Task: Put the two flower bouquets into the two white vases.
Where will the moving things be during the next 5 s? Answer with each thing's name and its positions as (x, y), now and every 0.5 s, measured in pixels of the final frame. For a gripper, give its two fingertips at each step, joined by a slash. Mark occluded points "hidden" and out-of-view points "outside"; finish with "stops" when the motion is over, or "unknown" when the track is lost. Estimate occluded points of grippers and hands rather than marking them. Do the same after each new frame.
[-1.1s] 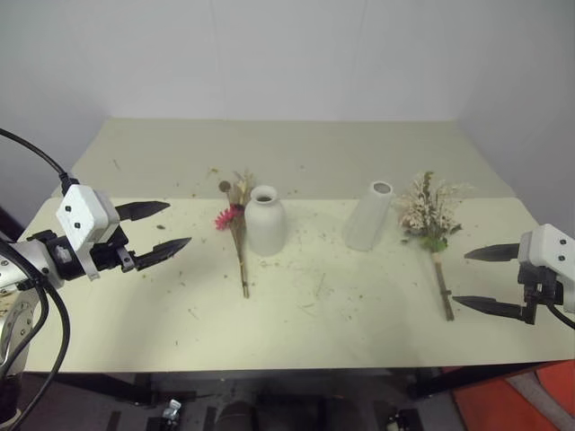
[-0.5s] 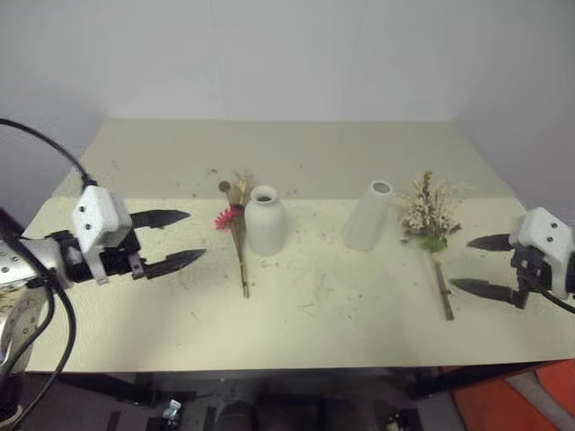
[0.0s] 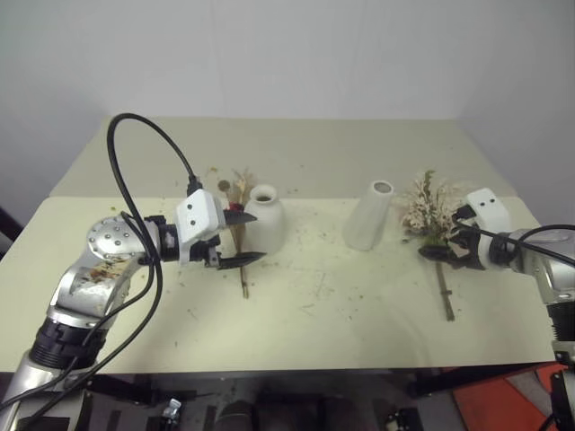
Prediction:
cream and pink flower bouquet: (433, 230) (436, 228) (462, 181) (523, 41) (485, 51) (455, 61) (439, 73) (424, 85) (413, 100) (396, 115) (385, 125)
left gripper: (257, 218)/(267, 253) (265, 220)/(275, 254) (265, 222)/(275, 256) (263, 223)/(273, 258) (261, 222)/(271, 256) (259, 221)/(269, 255) (258, 221)/(268, 255) (256, 220)/(267, 255) (254, 222)/(264, 257) (243, 224)/(256, 258) (226, 235)/(240, 254)
right gripper: (433, 233)/(419, 251) (433, 251)/(427, 260) (451, 220)/(447, 224) (504, 48)/(499, 48) (458, 74)/(453, 73) (421, 99)/(416, 98) (403, 118)/(398, 117) (391, 138)/(385, 136) (394, 150)/(374, 150) (405, 166)/(368, 174) (400, 194)/(372, 220)

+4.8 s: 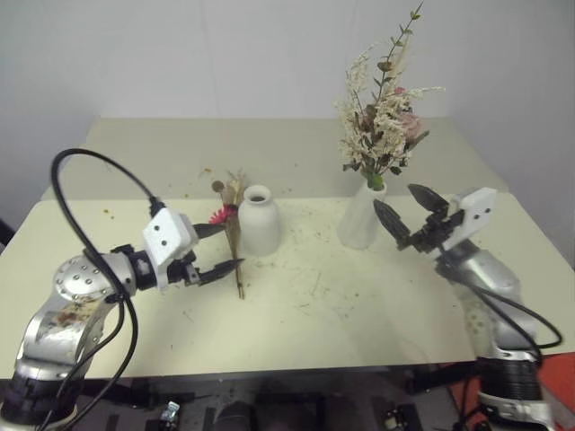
dried bouquet with red flower: (236, 224) (236, 224) (236, 224) (238, 224) (212, 203) (137, 45) (213, 39) (246, 55) (269, 76) (287, 97) (272, 126)
left gripper: (227, 225)/(244, 260) (225, 249)/(233, 245) (234, 252)/(240, 253) (242, 256)/(245, 260) (199, 228)/(203, 232) (167, 107)/(173, 104) (242, 93)/(247, 91) (265, 113)/(270, 113) (274, 143)/(280, 143) (281, 168)/(287, 170) (263, 168)/(282, 176)
right gripper: (408, 185)/(374, 199) (387, 208)/(370, 251) (383, 206)/(366, 250) (380, 204)/(362, 249) (379, 208)/(362, 253) (382, 214)/(363, 257) (401, 235)/(379, 276) (407, 238)/(382, 277) (409, 237)/(382, 275) stops

